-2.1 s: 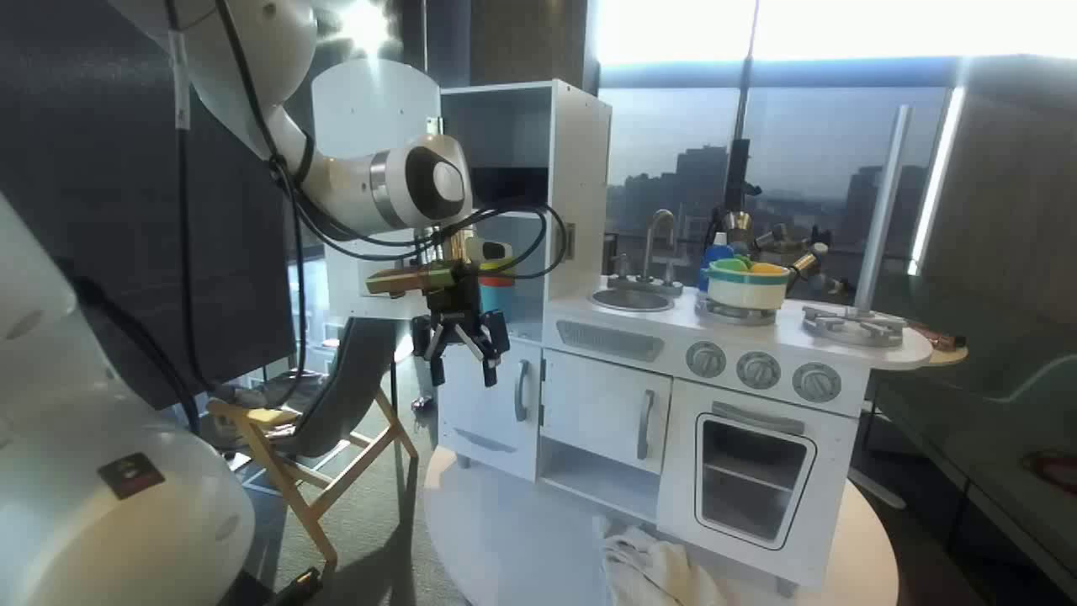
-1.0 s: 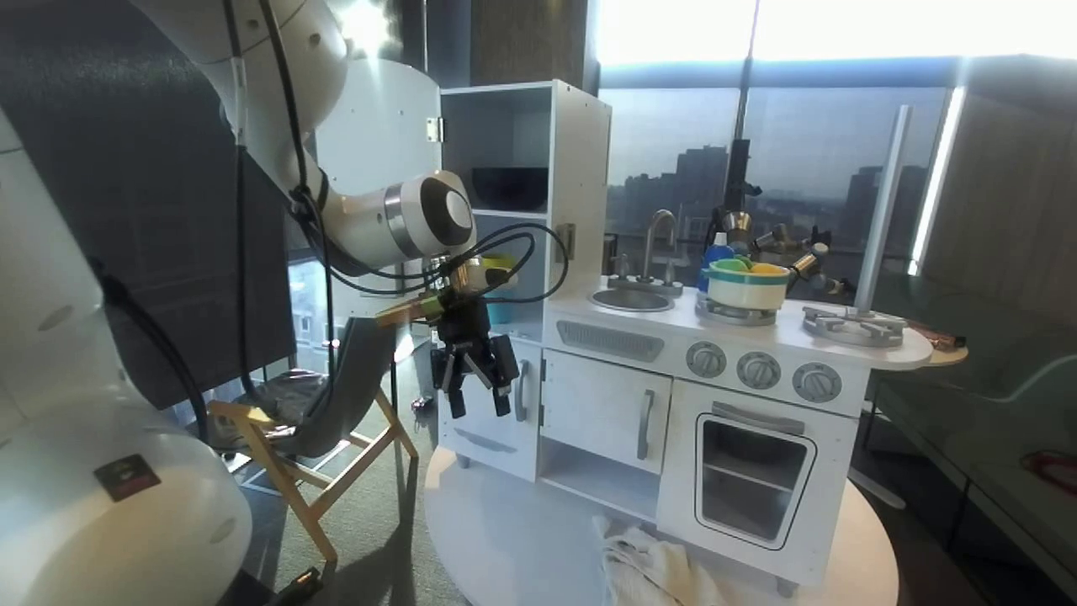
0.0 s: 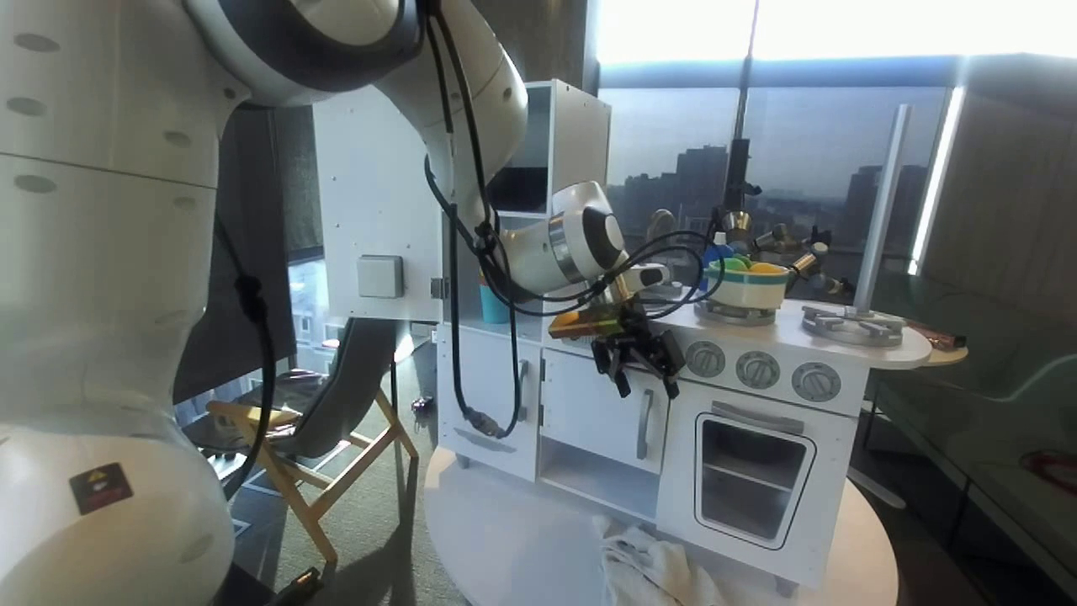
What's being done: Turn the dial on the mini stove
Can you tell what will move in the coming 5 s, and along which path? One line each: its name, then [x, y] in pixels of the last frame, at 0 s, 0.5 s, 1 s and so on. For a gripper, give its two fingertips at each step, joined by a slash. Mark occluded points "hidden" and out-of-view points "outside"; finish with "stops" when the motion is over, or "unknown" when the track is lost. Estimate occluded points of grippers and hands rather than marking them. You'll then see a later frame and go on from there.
gripper: [673, 396]/[628, 396] [680, 396]/[633, 398] [685, 397]/[638, 399] [734, 384]/[676, 389] [747, 374]/[684, 368] [715, 377]/[657, 362] [695, 355]/[640, 341] [696, 361]/[640, 347] [691, 365]/[635, 351] [689, 382]/[635, 369] [691, 383]/[637, 369]

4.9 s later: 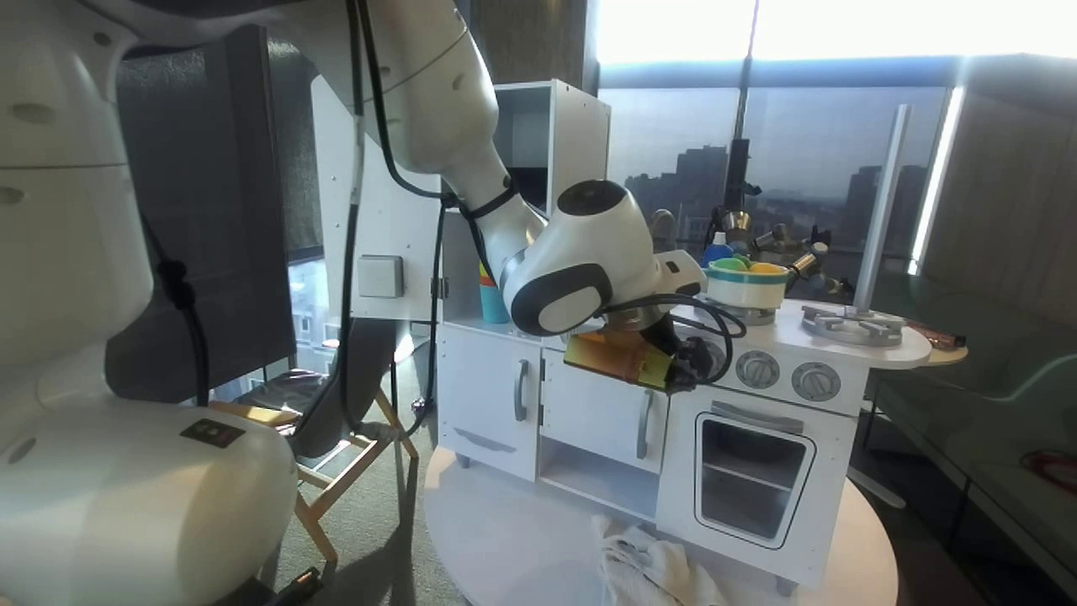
gripper: [691, 382]/[637, 369] [693, 365]/[639, 353] [703, 310]/[647, 300] [698, 366]/[641, 349] [699, 366]/[643, 357] [726, 366]/[670, 358] [744, 365]/[687, 352] [744, 364]/[687, 348] [727, 366]/[673, 348] [715, 363]/[682, 352] [706, 363]/[696, 359]

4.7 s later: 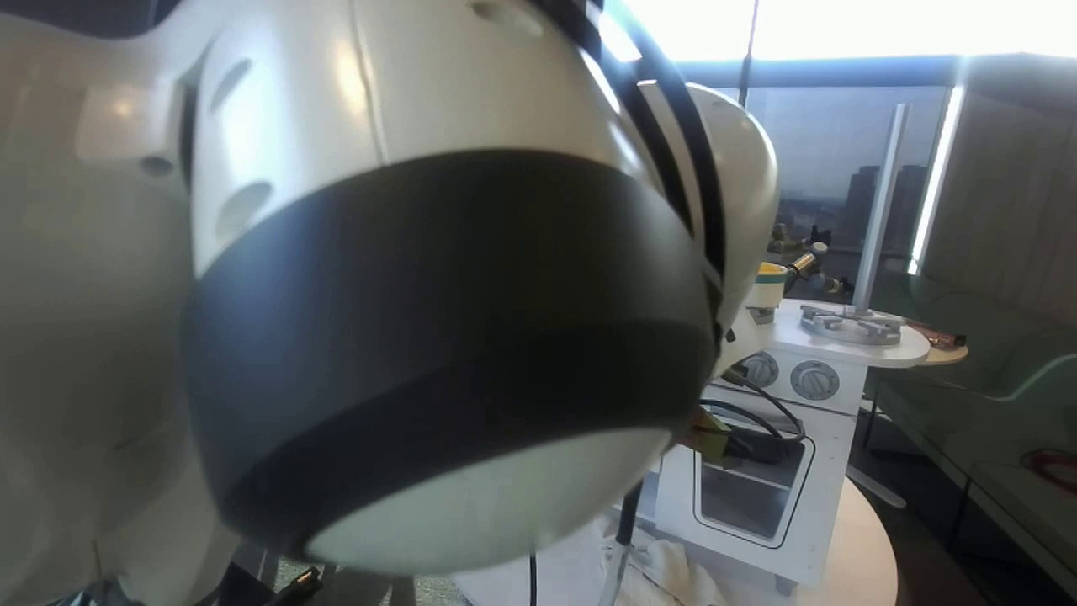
gripper: [713, 363]/[691, 355] [706, 363]/[695, 359] [704, 362]/[694, 359] [664, 360]/[652, 359] [684, 362]/[640, 361] [716, 363]/[658, 359] [719, 361]/[665, 357] [716, 360]/[691, 358] [714, 359]/[690, 358] [714, 357]/[690, 361] [707, 352]/[694, 360]

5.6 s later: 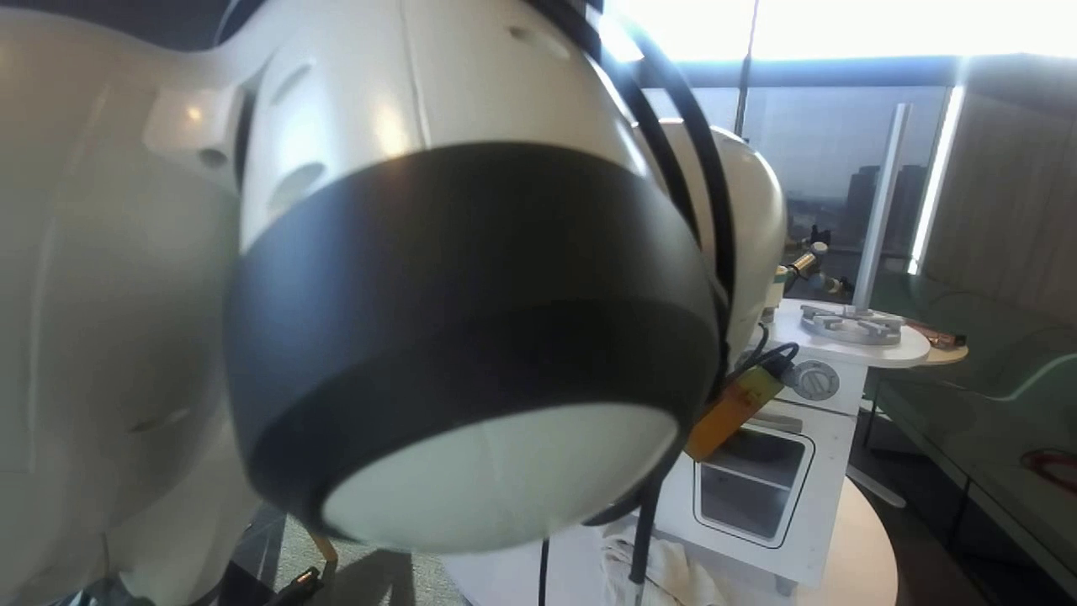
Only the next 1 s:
gripper: [688, 352]/[681, 359] [688, 347]/[662, 377] [711, 360]/[661, 386]

